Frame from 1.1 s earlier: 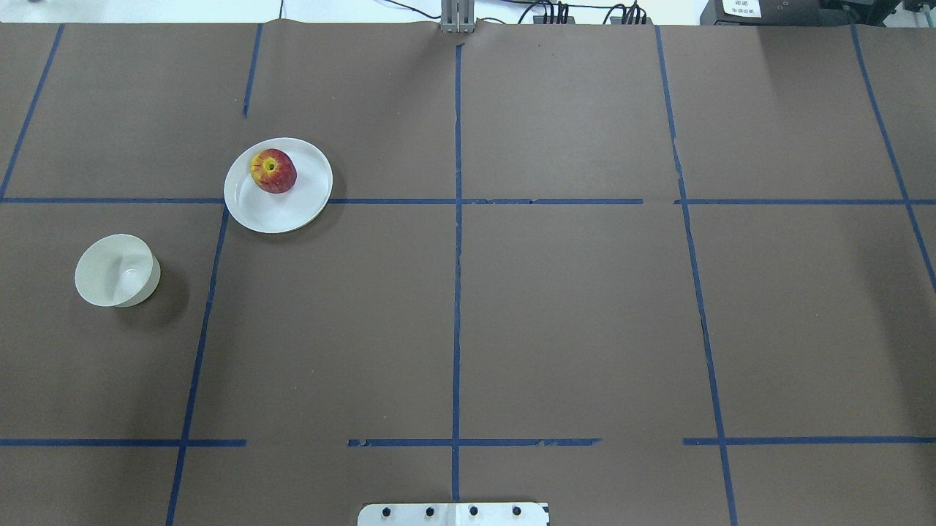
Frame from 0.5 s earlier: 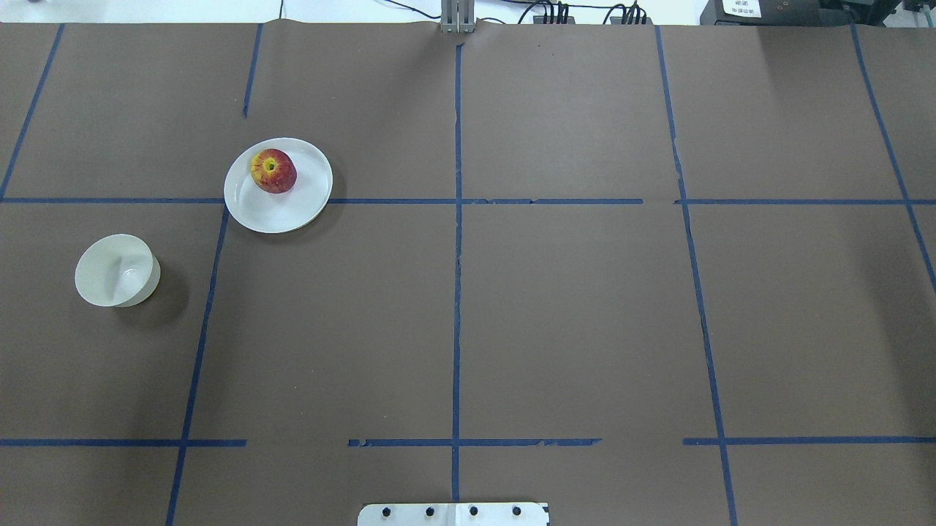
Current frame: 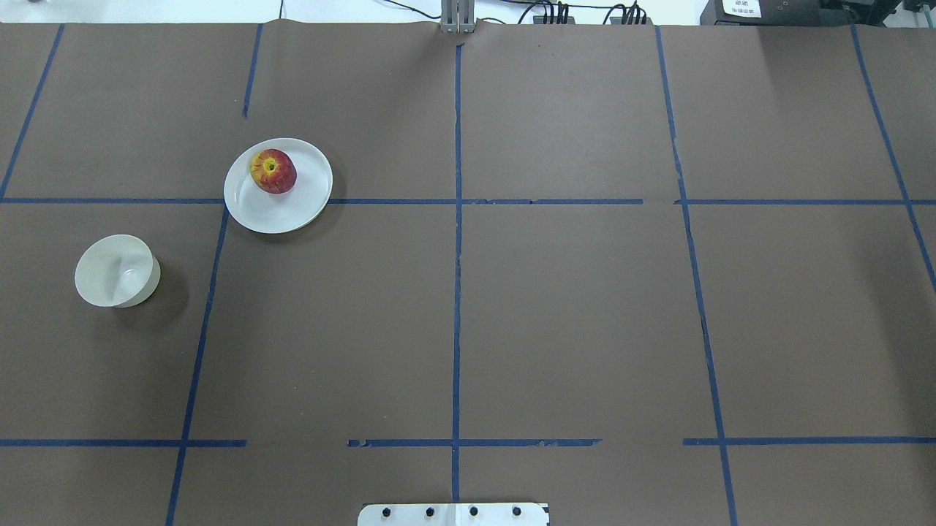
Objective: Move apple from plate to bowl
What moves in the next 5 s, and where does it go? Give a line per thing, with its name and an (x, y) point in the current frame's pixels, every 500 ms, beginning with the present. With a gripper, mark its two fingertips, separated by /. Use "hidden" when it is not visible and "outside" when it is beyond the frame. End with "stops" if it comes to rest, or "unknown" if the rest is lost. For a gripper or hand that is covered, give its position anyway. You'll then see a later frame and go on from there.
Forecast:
red apple: (272, 171) (272, 171) (272, 171) (272, 171) (272, 171) (272, 171) (270, 168) (236, 178) (176, 198) (117, 219) (102, 246)
robot's left gripper: outside (19, 123)/(77, 133) (162, 140)/(217, 139) (218, 152)/(271, 147) (238, 164)/(288, 158) (246, 175)/(295, 170) (256, 177)/(295, 173) (229, 164)/(268, 161) (142, 173)/(185, 175) (75, 215)/(121, 217) (90, 248)/(133, 247)

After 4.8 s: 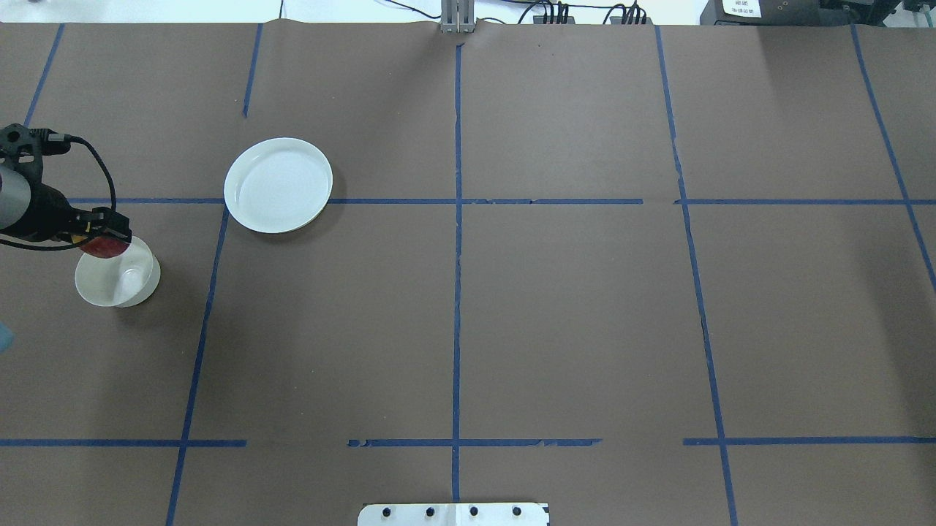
red apple: (101, 237) (103, 261) (108, 270) (112, 281) stops
robot's left gripper: (84, 238)/(127, 236) (84, 264)/(127, 262) (91, 274)/(133, 273) (86, 274)/(139, 273) (69, 263)/(124, 268) outside outside outside stops

